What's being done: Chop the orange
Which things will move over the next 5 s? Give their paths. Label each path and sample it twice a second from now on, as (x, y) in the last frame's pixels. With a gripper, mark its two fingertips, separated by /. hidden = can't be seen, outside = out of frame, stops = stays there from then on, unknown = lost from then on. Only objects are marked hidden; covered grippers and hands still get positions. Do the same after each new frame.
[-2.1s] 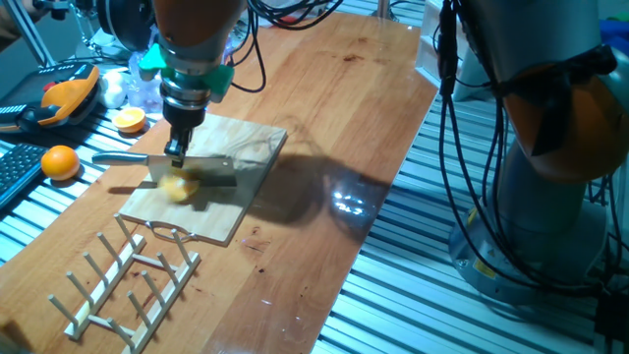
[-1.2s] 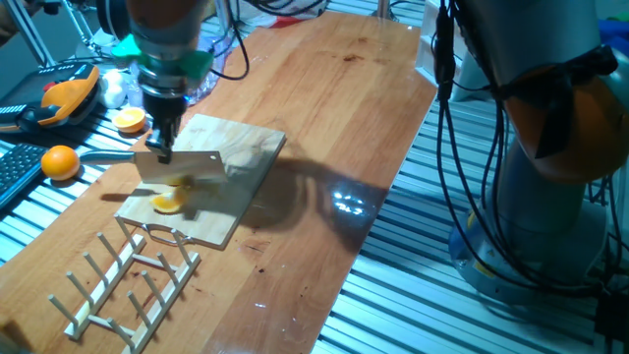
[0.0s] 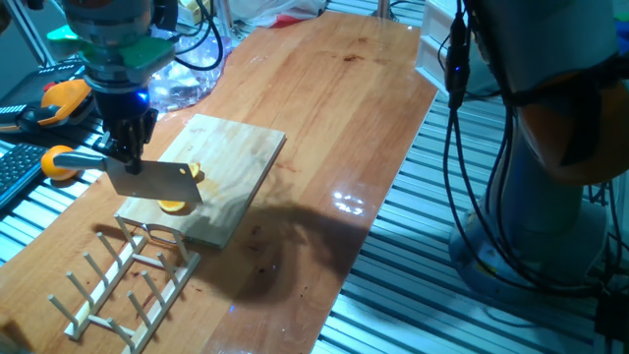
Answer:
steel cleaver: (137, 177) (140, 185) (140, 184) (141, 182) (138, 188) (135, 194) (133, 200) (135, 214) (137, 228) (138, 233) (139, 237)
gripper: (132, 168)/(133, 168) (136, 176)/(136, 175) (135, 174)/(136, 173) (136, 174)/(136, 173) (136, 174)/(136, 173) (132, 178)/(133, 177) (129, 190)/(130, 190) (131, 206)/(132, 206) (132, 220)/(132, 219) (133, 231)/(133, 230) (133, 234)/(134, 233)

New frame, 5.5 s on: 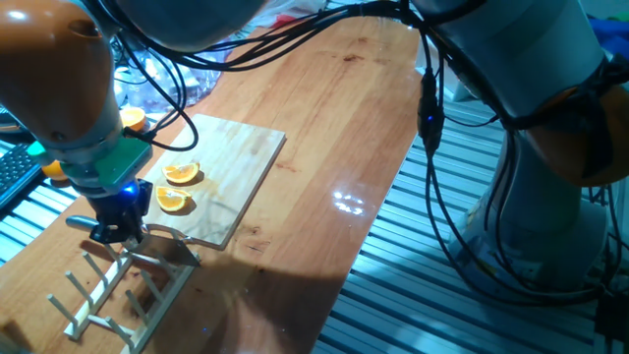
gripper: (133, 236)/(134, 235) (132, 238)/(136, 234) (132, 231)/(136, 227) (136, 219)/(140, 215) (139, 198)/(139, 198) (134, 165)/(134, 165) stops

